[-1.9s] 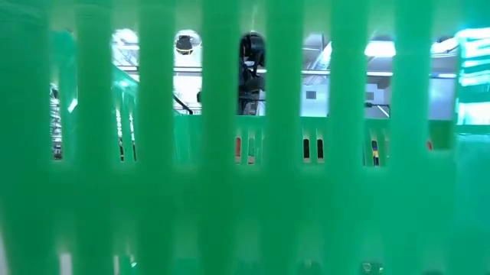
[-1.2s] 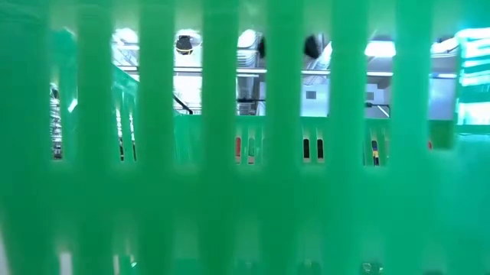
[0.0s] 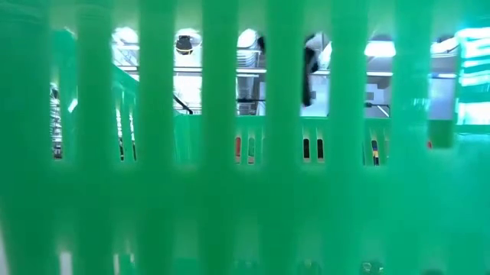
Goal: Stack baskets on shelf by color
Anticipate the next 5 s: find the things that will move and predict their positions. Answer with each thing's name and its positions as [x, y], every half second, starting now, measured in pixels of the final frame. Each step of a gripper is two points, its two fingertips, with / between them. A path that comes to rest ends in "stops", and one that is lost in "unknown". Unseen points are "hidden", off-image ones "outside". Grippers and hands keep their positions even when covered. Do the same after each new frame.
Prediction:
red plastic basket: [425, 154] [425, 154] [425, 154] [425, 154] [425, 154] [425, 154] [425, 154] [392, 132] hidden hidden hidden
right gripper: [286, 107]/[308, 106] [250, 118]/[257, 118] [229, 86]/[242, 83] [340, 73]/[361, 67] [415, 80]/[441, 73] [409, 93]/[437, 86] [410, 130]/[440, 130] [398, 113]/[412, 113] outside outside outside

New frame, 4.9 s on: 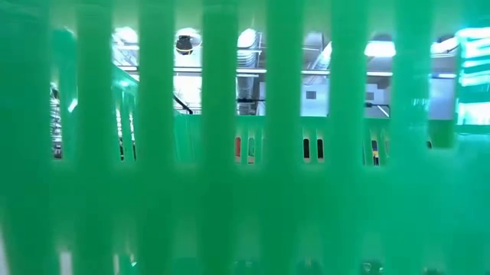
red plastic basket: hidden hidden hidden [387, 127] [397, 151] [397, 151] [396, 148] [392, 133] [388, 117] [385, 105] hidden

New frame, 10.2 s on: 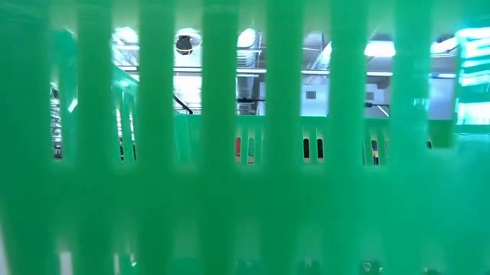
red plastic basket: hidden [282, 29] [260, 47] [237, 66] [231, 74] [228, 99] [221, 117] [220, 119] [222, 133] [222, 133] hidden
right gripper: outside outside outside [218, 61]/[226, 61] [215, 70]/[222, 70] [213, 96]/[221, 96] [213, 113]/[220, 113] [211, 115]/[221, 115] [209, 123]/[228, 123] [213, 110]/[235, 110] [228, 92]/[251, 95]

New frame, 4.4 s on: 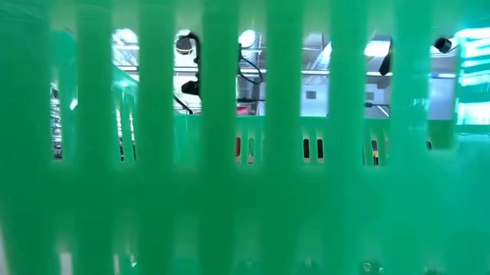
right gripper: [210, 113]/[231, 113] [225, 96]/[248, 98] [240, 79]/[264, 84] [216, 75]/[242, 81] [188, 104]/[211, 106] [197, 127]/[218, 126] [210, 131]/[231, 130] outside outside outside outside

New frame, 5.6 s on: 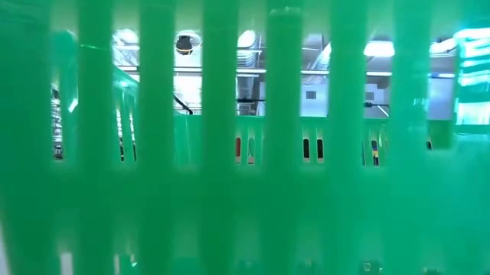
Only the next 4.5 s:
green plastic basket: hidden [132, 115] [232, 110] [232, 130] [235, 129] [241, 127] [244, 143] [245, 150] stops
left gripper: outside [122, 103]/[130, 103] [191, 108]/[199, 105] [193, 125]/[200, 123] [191, 120]/[199, 118] [192, 116]/[200, 115] [193, 131]/[203, 130] [190, 137]/[208, 135] [180, 119]/[210, 117] [170, 95]/[208, 93]

